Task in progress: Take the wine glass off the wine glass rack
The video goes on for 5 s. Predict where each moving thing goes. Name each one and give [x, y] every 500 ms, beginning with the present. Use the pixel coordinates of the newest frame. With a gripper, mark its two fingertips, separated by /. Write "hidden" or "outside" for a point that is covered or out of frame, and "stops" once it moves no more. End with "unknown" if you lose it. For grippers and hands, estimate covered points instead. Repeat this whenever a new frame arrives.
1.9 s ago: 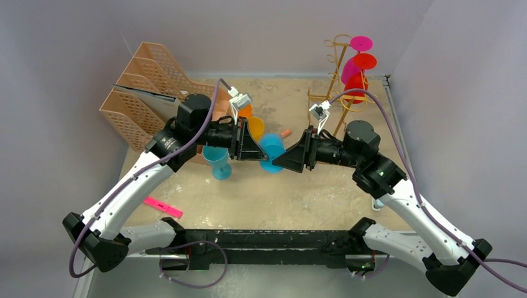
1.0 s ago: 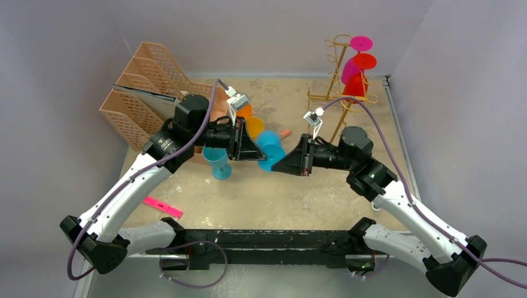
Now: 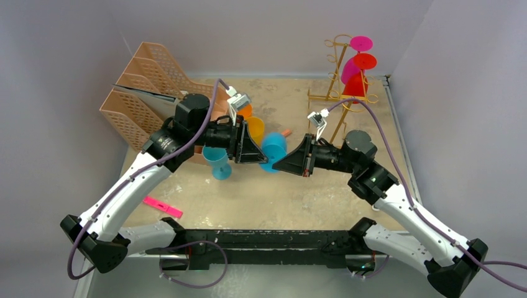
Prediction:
blue wine glass: [273, 152] [272, 160] [270, 169] [264, 177] [263, 176] [261, 180] [259, 182] [259, 182] [257, 181] [249, 175] [245, 168]
robot's left gripper: [265, 153]/[268, 158] [248, 143]/[261, 154] [239, 141]/[255, 151] [249, 145]/[261, 155] [259, 156]/[265, 163] [256, 168]/[257, 172] [255, 174]/[255, 174] [255, 175]/[255, 176] [253, 176]/[254, 176] [251, 168]/[252, 168] [252, 167]/[252, 167]
robot's right gripper: [273, 165]/[273, 165] [277, 175]/[277, 175] [282, 199]/[282, 199] [278, 207]/[278, 207] [277, 205]/[277, 205] [279, 207]/[279, 207] [278, 205]/[278, 205] [279, 205]/[278, 204] [282, 206]/[280, 195] [286, 195]/[290, 177] [302, 179]/[320, 169]

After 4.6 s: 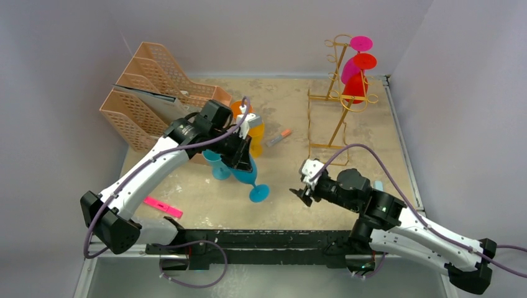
blue wine glass: [247, 174] [244, 166] [241, 161] stops
robot's left gripper: [252, 169]/[252, 170] [252, 163]/[252, 163] [251, 158]/[251, 159] [253, 157]/[253, 158] [251, 156]/[254, 159] [248, 154]/[256, 160] [248, 149]/[259, 158] [247, 143]/[262, 154] [248, 141]/[264, 154] [247, 138]/[265, 151] [242, 131]/[262, 144]
robot's right gripper: [290, 188]/[299, 170] [306, 177]/[324, 169] [317, 174]/[335, 172] [316, 175]/[334, 172] [316, 175]/[334, 172] [316, 175]/[335, 172] [317, 171]/[335, 170] [335, 168]/[353, 174] [360, 168]/[381, 178] [359, 162]/[387, 163] [345, 151]/[374, 146]

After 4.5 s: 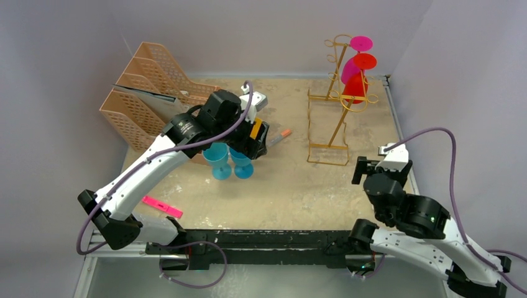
red wine glass: [357, 80] [357, 80] [357, 80] [357, 80] [357, 80] [372, 79] [377, 80] [382, 82] [384, 82] [387, 84] [391, 87]
magenta wine glass: [355, 63] [355, 63] [355, 63] [355, 63] [355, 63] [355, 64] [357, 65] [362, 69] stops
robot's right gripper: [359, 162]/[387, 163] [345, 150]/[375, 146] [335, 117]/[365, 114] [357, 62]/[383, 70] [366, 60]/[380, 71] [372, 58]/[373, 60] [372, 59]/[372, 59] [377, 61]/[377, 61] [381, 63]/[381, 63] [387, 63]/[387, 63] [389, 66]/[389, 66]

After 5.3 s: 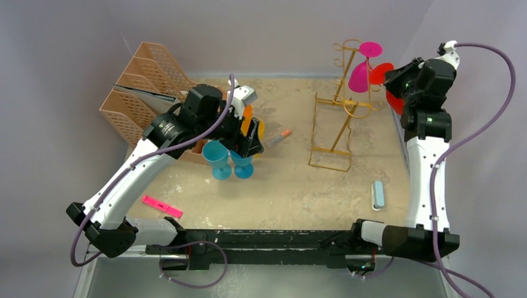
red wine glass: [394, 91] [399, 118] [391, 141] [370, 160] [341, 173] [328, 174] [315, 173] [300, 167] [287, 165] [285, 165] [283, 163]
robot's left gripper: [245, 135]/[262, 149] [244, 136]/[262, 149] [244, 137]/[262, 151] [244, 136]/[261, 150] [246, 136]/[263, 150] [257, 144]/[269, 158] [269, 151]/[278, 162] [272, 157]/[280, 166] [276, 163]/[279, 168] [280, 164]/[280, 165] [280, 166]/[280, 166]
robot's right gripper: [389, 73]/[389, 73] [392, 104]/[392, 104] [384, 131]/[384, 131] [364, 154]/[364, 154] [339, 168]/[339, 168] [329, 167]/[329, 167] [310, 170]/[310, 170] [296, 163]/[296, 163] [287, 161]/[287, 161] stops

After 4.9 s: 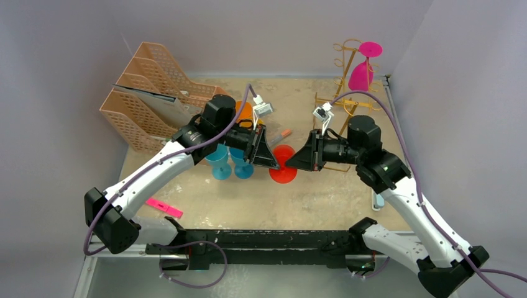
red wine glass: [283, 164] [281, 161] [280, 160] [281, 159] [282, 158] [275, 168] [271, 172] [269, 172] [267, 169] [265, 168] [262, 169]
robot's left gripper: [280, 166]/[280, 166] [279, 164]/[279, 165] [278, 161]/[278, 161] [277, 159]/[278, 160] [263, 146]/[271, 156] [259, 142]/[267, 150] [259, 146]/[265, 155] [262, 157]/[262, 160] stops
robot's right gripper: [285, 162]/[286, 162] [284, 165]/[290, 162] [284, 170]/[286, 169] [281, 167]/[281, 167] [283, 172]/[283, 172] [289, 199]/[289, 199] [289, 200]/[289, 200] [288, 198]/[288, 198] [286, 192]/[286, 192] [287, 193]/[286, 186] [289, 196]/[286, 183]

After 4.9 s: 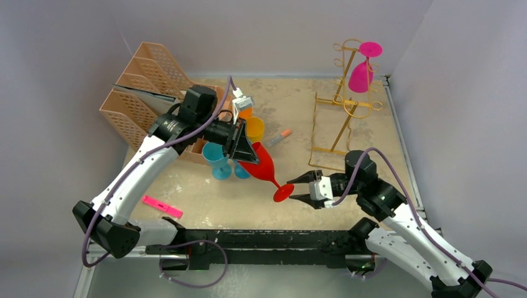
red wine glass: [263, 168] [257, 179] [246, 181] [232, 177] [225, 180] stops
robot's left gripper: [260, 160]/[260, 161] [257, 173]/[258, 174] [249, 181]/[250, 181] [235, 174]/[236, 174] [232, 176]/[233, 177] [233, 176]/[233, 176] [233, 177]/[237, 180] [232, 172]/[240, 179] [233, 170]/[244, 180] [231, 164]/[244, 177] [227, 162]/[242, 176]
robot's right gripper: [288, 196]/[286, 184] [292, 193]/[292, 178] [293, 182]/[299, 164] [300, 164]/[314, 151] [303, 168]/[319, 162] [307, 174]/[327, 171] [327, 175]/[352, 179] [338, 175]/[365, 179] [339, 177]/[366, 182] [338, 177]/[360, 190] [343, 162]/[357, 181]

